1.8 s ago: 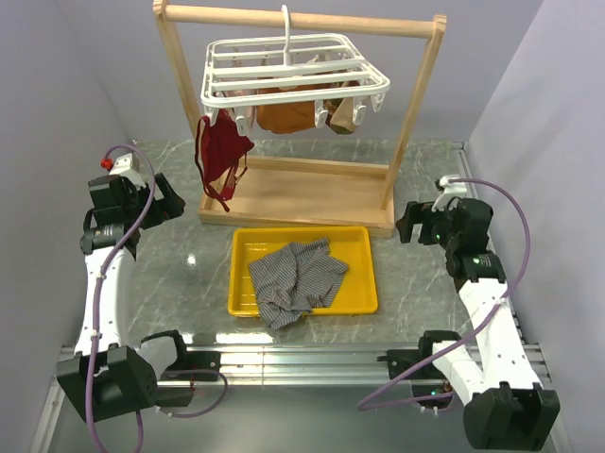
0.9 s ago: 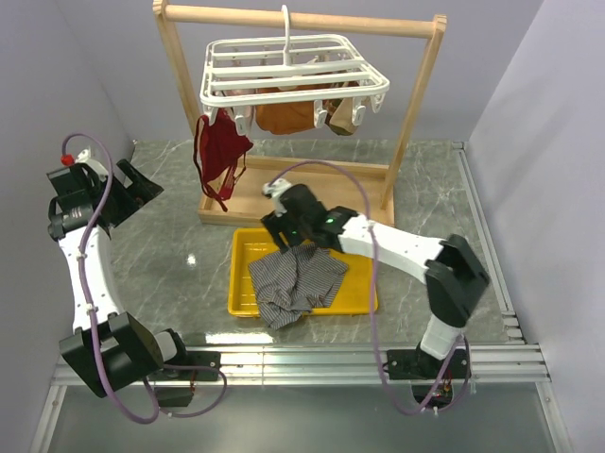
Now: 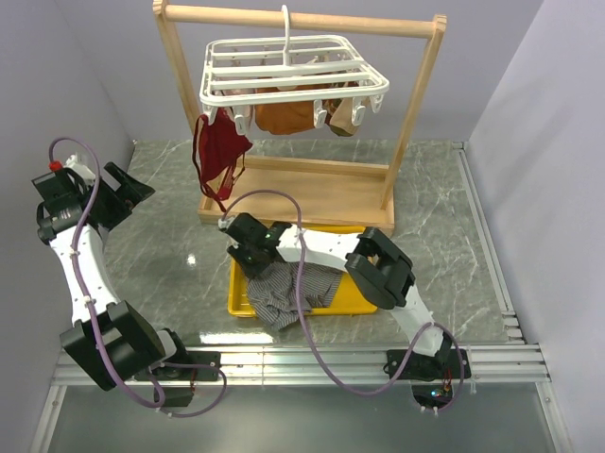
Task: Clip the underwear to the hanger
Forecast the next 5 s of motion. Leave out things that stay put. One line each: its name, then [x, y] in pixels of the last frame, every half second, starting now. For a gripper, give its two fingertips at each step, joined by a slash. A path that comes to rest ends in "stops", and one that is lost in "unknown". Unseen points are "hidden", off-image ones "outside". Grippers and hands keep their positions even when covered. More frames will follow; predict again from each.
grey striped underwear: [292, 282] [266, 282] [282, 282] [293, 278] [295, 277] [295, 277] [295, 276] [290, 278] [288, 284] stops
robot's left gripper: [130, 211]/[152, 190] [130, 209]/[151, 189] [133, 203]/[158, 191] [175, 254]/[195, 274] [232, 264]/[237, 288] [263, 268]/[268, 289] [277, 266]/[277, 266] [286, 240]/[286, 240] [275, 264]/[275, 264] [266, 283]/[266, 283] [264, 281]/[264, 281]
robot's right gripper: [248, 276]/[254, 271] [241, 258]/[241, 258] [305, 248]/[305, 248] [315, 247]/[315, 247] [313, 244]/[325, 239] [322, 232]/[334, 226] [322, 245]/[331, 241] [332, 239]/[341, 236] [304, 249]/[313, 245] [270, 252]/[281, 243] [266, 257]/[270, 253]

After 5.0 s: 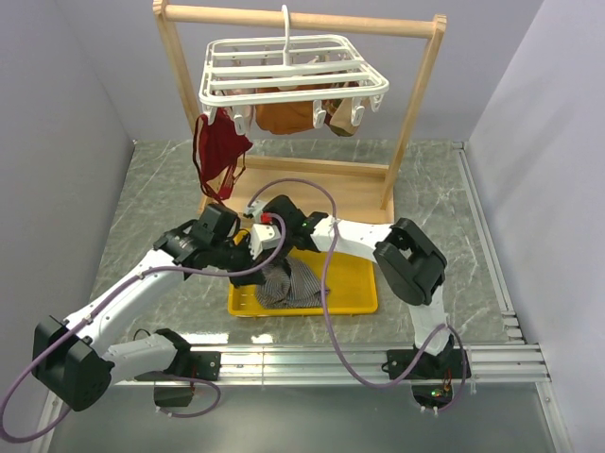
grey striped underwear: [288, 285] [295, 249] [290, 244] [296, 253] [300, 257] stops
robot's left gripper: [264, 281]/[264, 281] [251, 256]/[251, 256] [238, 224]/[238, 224] [234, 233]/[234, 233] [249, 238]/[249, 238] [248, 240]/[248, 240] [241, 231]/[254, 249] [228, 235]/[249, 262] [215, 155]/[240, 179] [220, 115]/[242, 134] [232, 108]/[245, 119]
robot's right gripper: [266, 257]/[270, 253] [308, 210]/[308, 210] [341, 208]/[341, 208] [351, 229]/[351, 229] [341, 229]/[341, 229] [346, 224]/[348, 223] [347, 229]/[365, 217] [347, 230]/[368, 215] [350, 207]/[369, 185] [288, 179]/[306, 155] [265, 157]/[285, 136]

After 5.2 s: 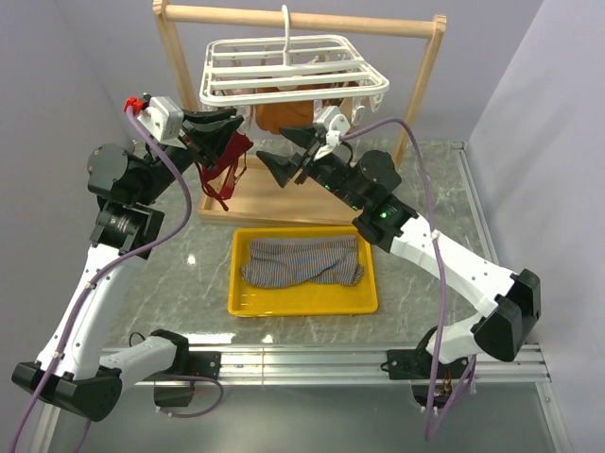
white plastic clip hanger: [291, 73] [292, 73] [291, 73] [290, 73] [289, 73] [286, 73] stops
robot's left gripper: [236, 111]/[240, 114] [236, 111]/[240, 115] [237, 114]/[242, 118] [211, 108]/[231, 124] [219, 113]/[234, 130] [229, 123]/[238, 136] [234, 122]/[237, 127] [235, 124]/[235, 124] [236, 123]/[236, 123] [221, 119]/[236, 128] [218, 125]/[232, 130]
robot's right gripper: [257, 151]/[277, 129] [237, 141]/[256, 117] [233, 129]/[239, 120] [229, 136]/[232, 130] [227, 138]/[229, 132] [226, 138]/[228, 132] [225, 141]/[227, 135] [223, 148]/[230, 131] [224, 143]/[232, 130] [226, 140]/[229, 135] [225, 142]/[228, 137]

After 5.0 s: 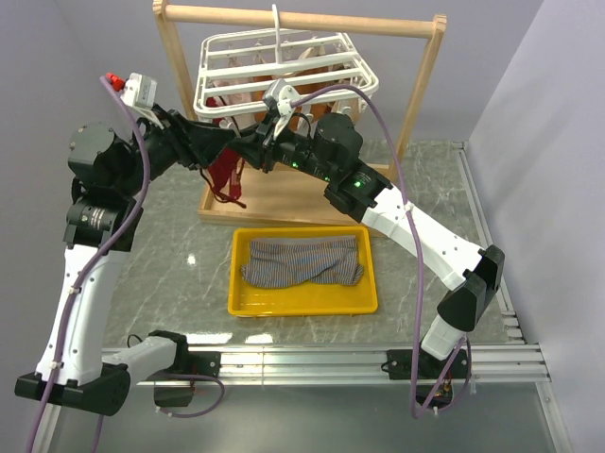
robot's left gripper: [219, 126]/[233, 130] [224, 119]/[234, 122] [227, 117]/[234, 118] [228, 118]/[233, 119] [228, 119]/[238, 121] [229, 119]/[238, 120] [229, 118]/[235, 119] [230, 118]/[235, 118] [230, 118]/[235, 119] [227, 121]/[232, 122] [223, 121]/[232, 122]
robot's right gripper: [225, 142]/[228, 137] [224, 141]/[227, 136] [225, 139]/[228, 134] [224, 140]/[228, 134] [222, 140]/[225, 136] [220, 141]/[223, 136] [221, 141]/[225, 136] [225, 163]/[235, 147] [221, 138]/[226, 129] [220, 139]/[223, 134] [221, 139]/[225, 134]

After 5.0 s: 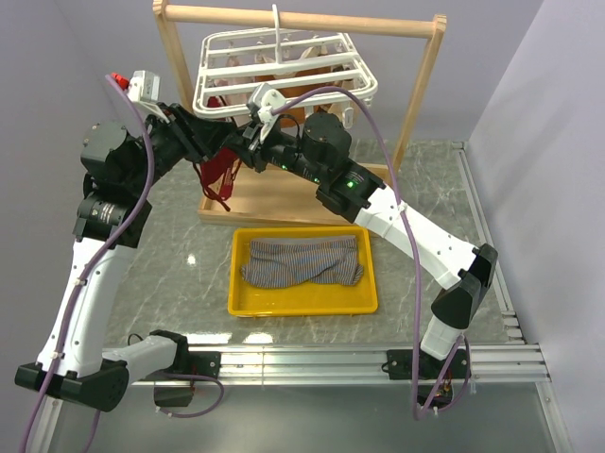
robot's right gripper: [221, 139]/[225, 134] [219, 147]/[228, 133] [247, 210]/[254, 191] [262, 250]/[265, 242] [266, 247]/[269, 241] [269, 262]/[270, 259] [267, 260]/[271, 247] [266, 260]/[268, 242] [271, 260]/[272, 248] [275, 260]/[275, 260] [275, 243]/[275, 243]

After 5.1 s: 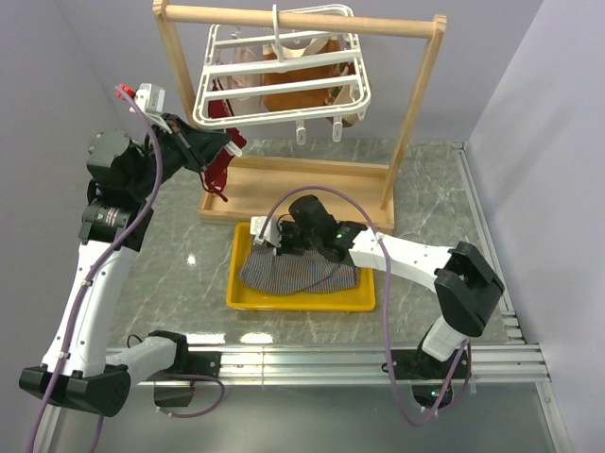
grey striped underwear: [300, 267] [285, 243] [270, 216] [265, 207] [266, 205] [267, 202] [266, 204] [259, 205] [256, 204] [253, 204] [251, 205]
robot's left gripper: [228, 134]/[228, 134] [228, 139]/[228, 139] [228, 142]/[228, 142] [228, 142]/[229, 142] [229, 143]/[229, 143] [228, 143]/[228, 143] [216, 151]/[239, 158] [204, 152]/[234, 161] [199, 148]/[229, 150] [196, 146]/[226, 147] [195, 152]/[225, 153]
robot's right gripper: [275, 241]/[275, 241] [261, 195]/[261, 195] [260, 175]/[260, 175] [259, 171]/[259, 171] [258, 163]/[258, 163] [258, 159]/[258, 159] [256, 157]/[256, 157] [251, 159]/[251, 159] [259, 199]/[270, 173] [297, 223]/[311, 200] [297, 221]/[311, 199]

